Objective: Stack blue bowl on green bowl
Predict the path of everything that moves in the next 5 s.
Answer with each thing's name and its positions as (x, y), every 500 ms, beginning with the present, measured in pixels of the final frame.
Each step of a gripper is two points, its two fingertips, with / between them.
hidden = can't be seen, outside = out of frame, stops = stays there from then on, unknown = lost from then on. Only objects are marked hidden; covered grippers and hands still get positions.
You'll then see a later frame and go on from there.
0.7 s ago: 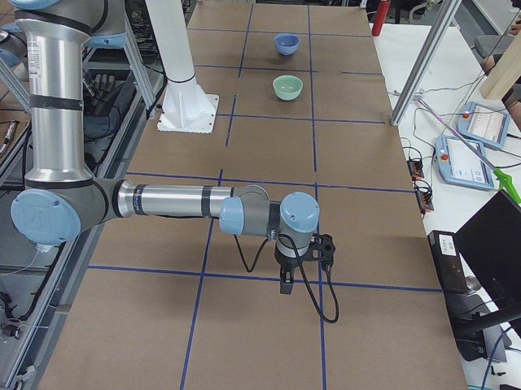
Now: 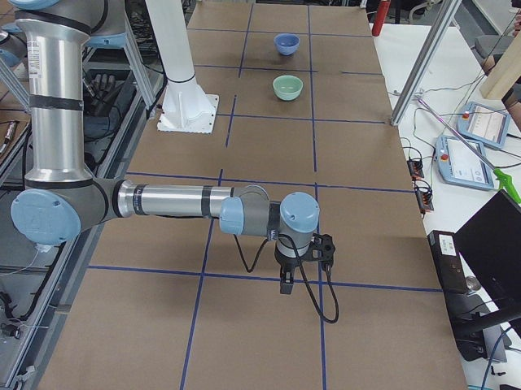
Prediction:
blue bowl: (287, 44) (287, 44) (287, 44) (287, 44) (287, 44) (287, 43) (287, 37) (287, 31) (297, 27) (300, 36) (295, 62)
right gripper: outside outside (287, 15)/(287, 12) (287, 32)/(287, 29) (288, 38)/(288, 35) (288, 40)/(288, 37) (288, 33)/(288, 31) (288, 26)/(288, 24) (296, 22)/(296, 20) (299, 30)/(299, 29) (292, 56)/(292, 54)

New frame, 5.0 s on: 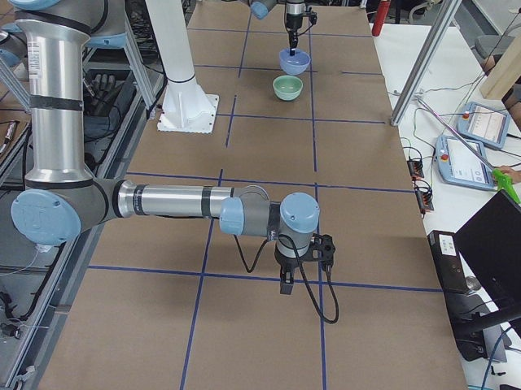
blue bowl: (295, 62) (292, 70) (290, 78) (288, 83) stops
right gripper: (292, 56)/(292, 54) (290, 61)/(290, 59) (288, 67)/(288, 64) (291, 65)/(291, 61) (298, 52)/(298, 49) (303, 31)/(303, 28) (308, 10)/(308, 7) outside outside outside outside

